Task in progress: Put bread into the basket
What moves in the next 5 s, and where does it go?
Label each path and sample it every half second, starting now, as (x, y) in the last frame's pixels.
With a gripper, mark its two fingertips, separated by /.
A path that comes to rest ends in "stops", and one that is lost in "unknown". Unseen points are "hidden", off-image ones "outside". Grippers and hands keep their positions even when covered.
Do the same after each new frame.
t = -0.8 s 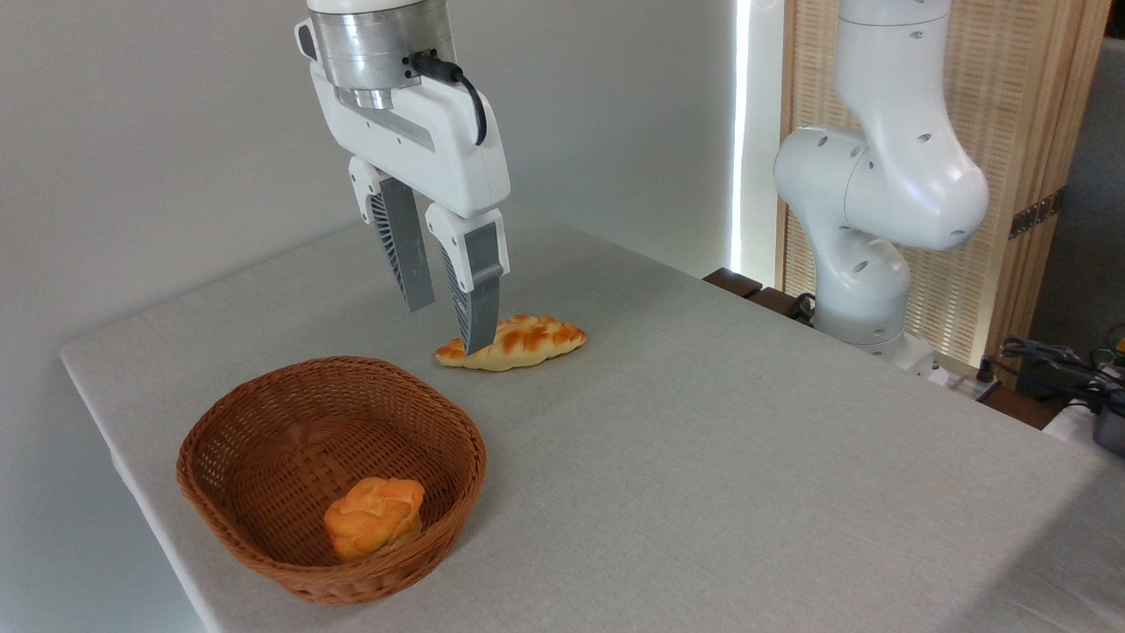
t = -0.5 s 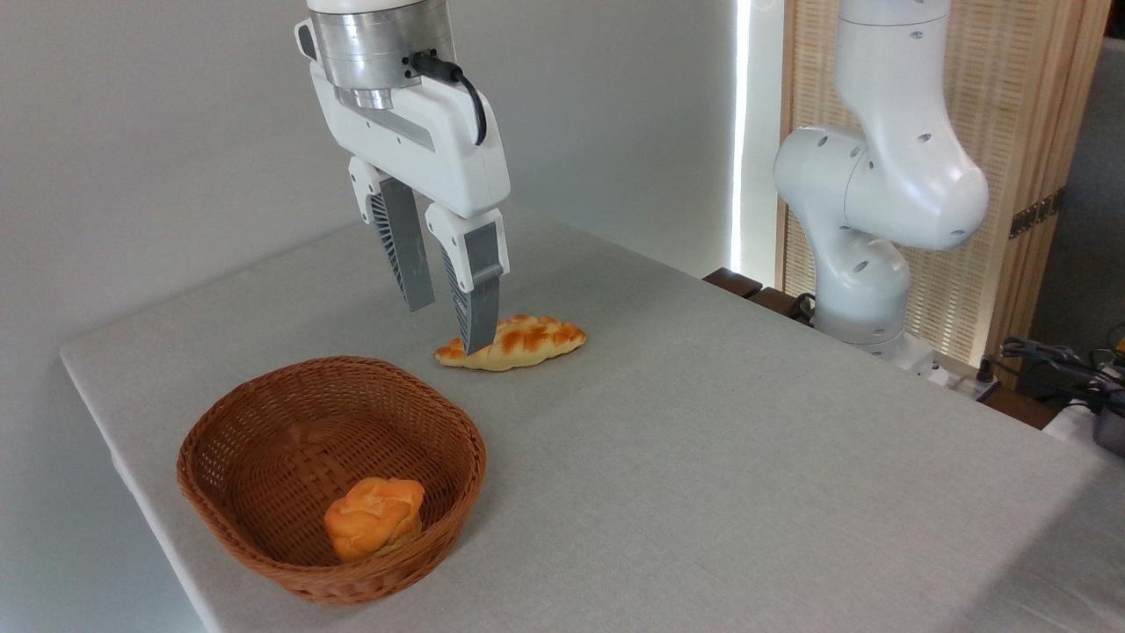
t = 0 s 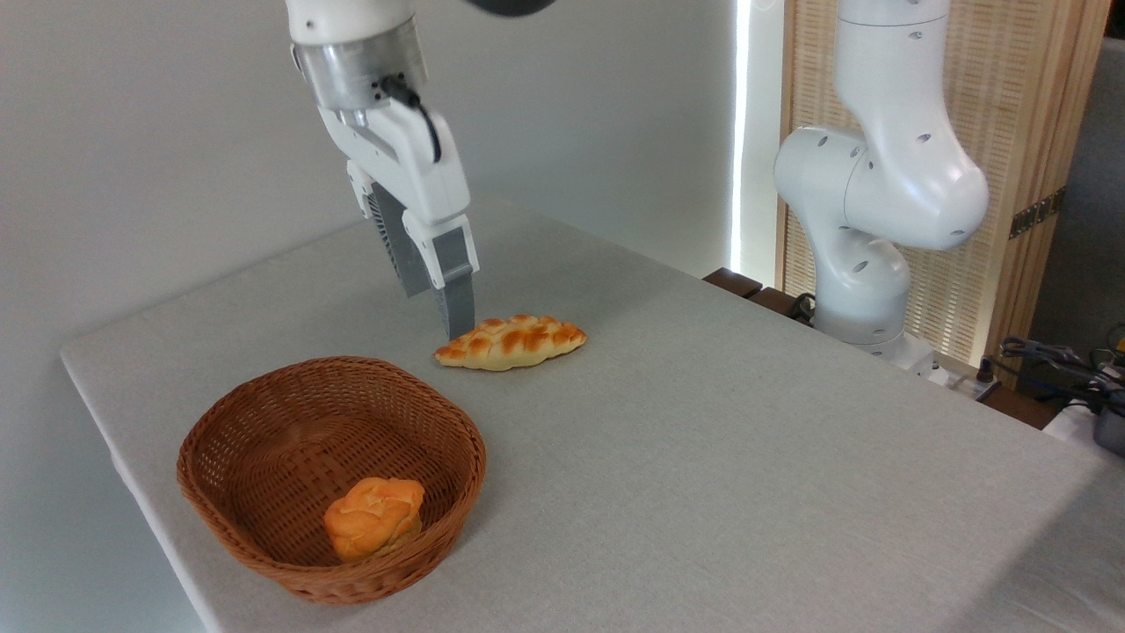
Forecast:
long braided bread: (512, 343) (511, 343) (510, 344) (510, 345) (437, 351) (363, 358) (311, 394) (302, 418) (313, 455) stops
robot gripper: (418, 294)/(462, 334) (445, 307)/(481, 347) (472, 319)/(500, 360) (499, 332)/(519, 373) (428, 339)/(451, 376) (357, 346)/(384, 379) (304, 382)/(334, 413) (294, 406)/(329, 445) (292, 408)/(337, 450) (278, 373)/(327, 417) (411, 311)/(468, 350)

